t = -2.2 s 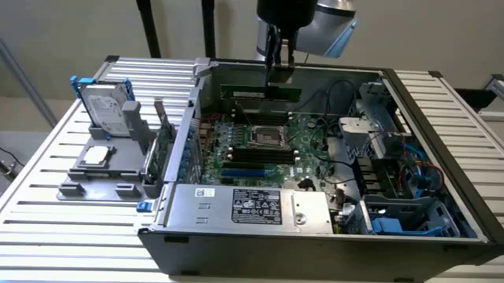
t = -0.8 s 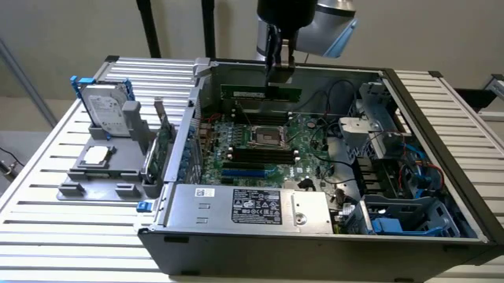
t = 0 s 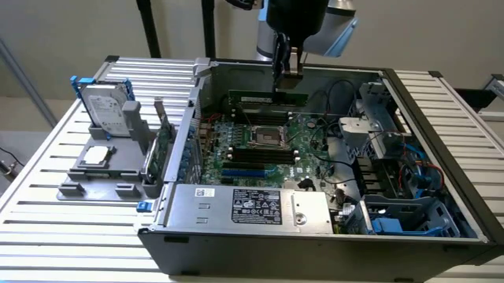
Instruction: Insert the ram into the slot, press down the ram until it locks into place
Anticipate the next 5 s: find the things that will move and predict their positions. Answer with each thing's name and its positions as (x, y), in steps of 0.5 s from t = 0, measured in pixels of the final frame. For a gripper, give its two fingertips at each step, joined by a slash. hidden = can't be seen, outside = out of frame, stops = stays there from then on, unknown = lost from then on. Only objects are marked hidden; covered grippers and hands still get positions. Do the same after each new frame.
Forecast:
green RAM stick: (268, 99) (268, 103) (268, 107) (269, 111) (269, 115) (269, 119) (269, 122) (269, 125) (269, 128) (269, 131) (269, 133)
black robot gripper: (278, 100)/(278, 96) (278, 104)/(278, 100) (278, 108)/(278, 104) (279, 112)/(279, 108) (279, 116)/(279, 112) (279, 119)/(279, 115) (279, 122)/(279, 118) (279, 125)/(279, 121) (278, 128)/(278, 124) (278, 131)/(278, 127) (277, 133)/(277, 129)

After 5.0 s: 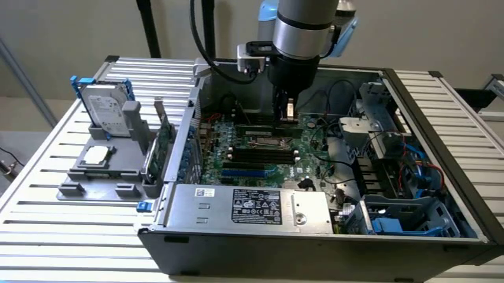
green RAM stick: (269, 133) (268, 135) (267, 138) (266, 141) (266, 144) (265, 145) (265, 147) (264, 148) stops
black robot gripper: (277, 133)/(277, 129) (277, 135)/(277, 131) (276, 137)/(276, 133) (275, 140)/(275, 136) (274, 143)/(274, 139) (274, 145)/(274, 141) (273, 146)/(273, 142) (273, 148)/(273, 144) stops

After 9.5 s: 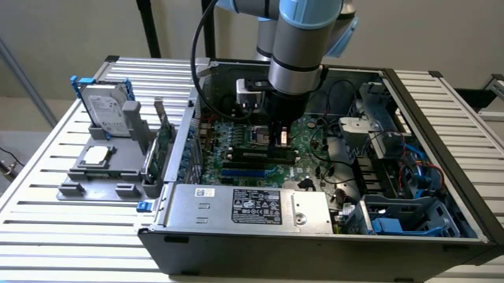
black robot gripper: (272, 154)/(272, 150) (272, 154)/(272, 150) (272, 154)/(272, 150) (272, 155)/(272, 151) (272, 154)/(272, 147) (271, 152)/(271, 142) (269, 149)/(269, 139) (269, 147)/(269, 138) stops

